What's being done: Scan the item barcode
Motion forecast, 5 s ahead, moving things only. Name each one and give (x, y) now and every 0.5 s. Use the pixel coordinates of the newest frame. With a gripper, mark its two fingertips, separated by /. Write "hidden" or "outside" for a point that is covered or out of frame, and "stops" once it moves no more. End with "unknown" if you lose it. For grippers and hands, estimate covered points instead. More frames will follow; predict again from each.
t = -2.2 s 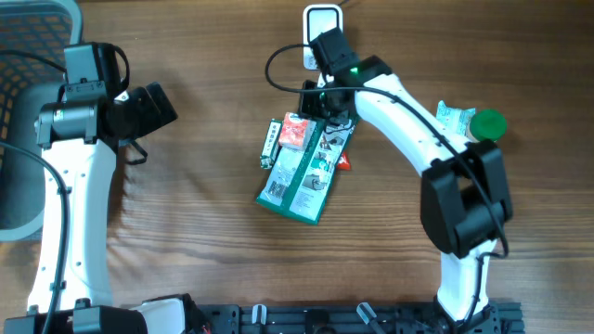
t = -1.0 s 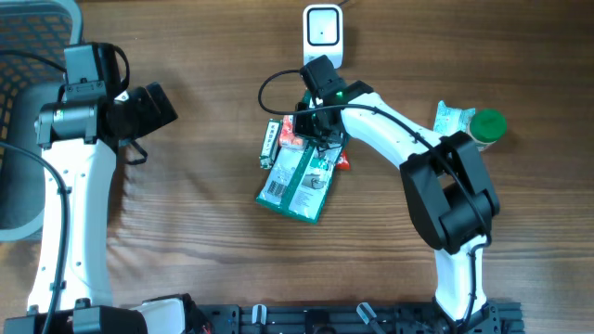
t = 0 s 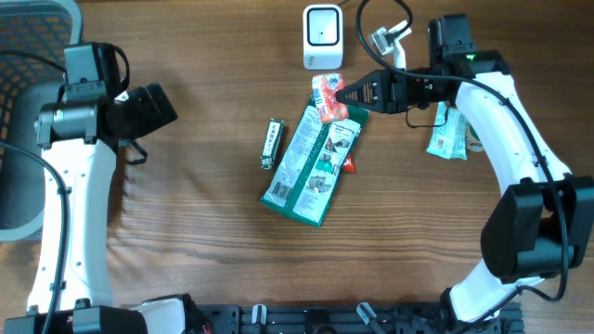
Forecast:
small red tissue packet: (329, 97) (336, 94) (364, 63) hidden hidden hidden hidden hidden (461, 173) (452, 184) (445, 192)
robot's right gripper: (338, 97)/(338, 97) (340, 92)/(340, 92) (385, 25)/(386, 25) outside (341, 8)/(342, 7) (339, 12)/(340, 12) (340, 11)/(341, 10) (432, 78)/(433, 78) (445, 133)/(471, 132) (396, 96)/(420, 99) (313, 159)/(333, 163)

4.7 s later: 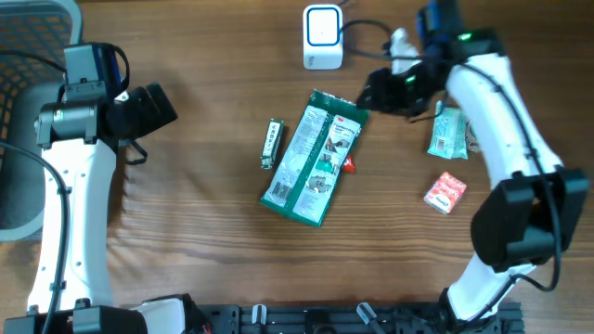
green 3M gloves package: (315, 158) (315, 158) (313, 155) (321, 134) (308, 125) (295, 117) (307, 82) (325, 5) hidden (323, 5) (318, 12)
robot's right gripper: (354, 107)/(376, 111) (316, 169)/(337, 174) (323, 168)/(336, 173) (325, 152)/(325, 152) (322, 139)/(322, 139) (315, 148)/(315, 148) (328, 104)/(328, 104) outside outside outside (299, 23)/(299, 23)

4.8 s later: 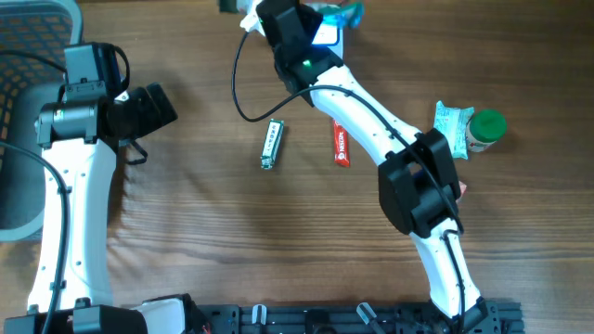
green 3M gloves package: (299, 9) (348, 17) (426, 69) (419, 122) (410, 132) stops
red coffee stick sachet: (341, 135) (341, 135) (341, 135) (341, 135) (341, 135) (341, 135) (341, 135) (340, 135) (339, 136) (323, 134) (353, 106)
robot's right gripper: (300, 15)/(300, 14) (325, 2)/(325, 2) (449, 71)/(450, 71) (453, 117)/(480, 118) (360, 106)/(381, 103) (329, 146)/(345, 144) (338, 146)/(348, 145) (344, 148)/(345, 148) (340, 149)/(341, 148) (323, 148)/(324, 147) (357, 124)/(356, 124)

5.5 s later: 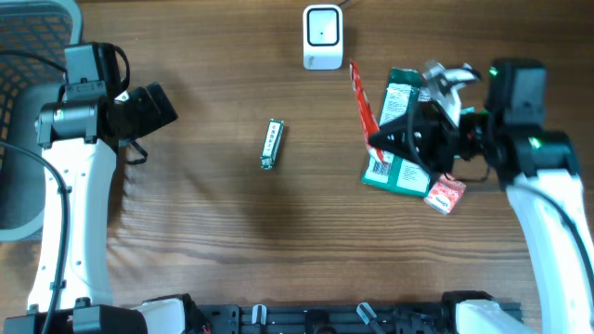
red coffee stick sachet: (366, 113) (379, 124) (359, 93) (341, 104) (335, 38) (337, 43) (339, 47) (341, 52) (370, 89) (400, 126) (406, 134)
robot's right gripper: (371, 139)/(371, 138) (383, 150)/(383, 148) (362, 119)/(362, 118) (343, 124)/(345, 123) (339, 55)/(341, 54) (339, 49)/(340, 49) (335, 53)/(336, 52) (342, 66)/(344, 66) (413, 129)/(424, 130) (394, 111)/(431, 114) (269, 118)/(296, 121)

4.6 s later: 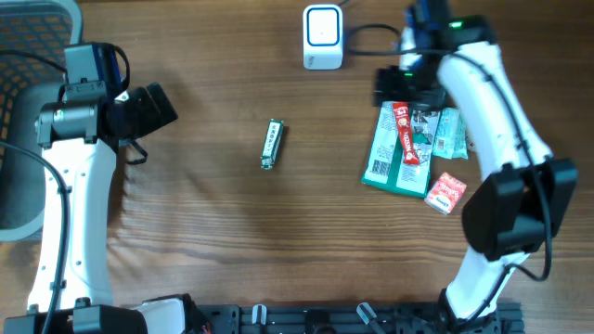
narrow green and white candy pack: (272, 144) (272, 144) hidden hidden hidden hidden (317, 135) (317, 135) (309, 138) stops
robot's right gripper: (371, 102)/(412, 106) (263, 130)/(291, 134) (253, 154)/(279, 155) (264, 152)/(283, 153) (301, 132)/(311, 131) (315, 142)/(327, 135) (302, 132)/(322, 119) (325, 121)/(330, 119) (295, 144)/(301, 142) (296, 131)/(325, 119) (300, 145)/(321, 135)

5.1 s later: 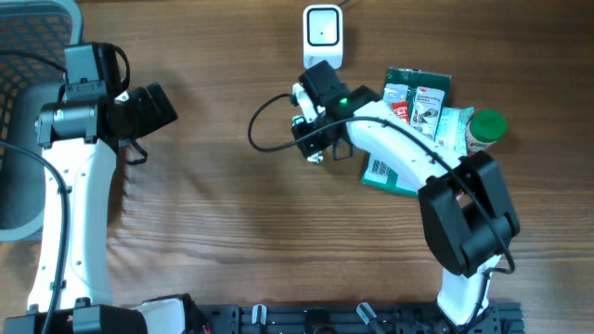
robot's right gripper: (299, 144)/(320, 133) (297, 149)/(316, 139) (301, 150)/(318, 142) (302, 136)/(316, 130) (317, 132)/(323, 130) (315, 131)/(315, 131) (310, 131)/(310, 131) (308, 134)/(309, 134) (308, 133)/(308, 133) (311, 136)/(312, 136) (316, 132)/(316, 132)

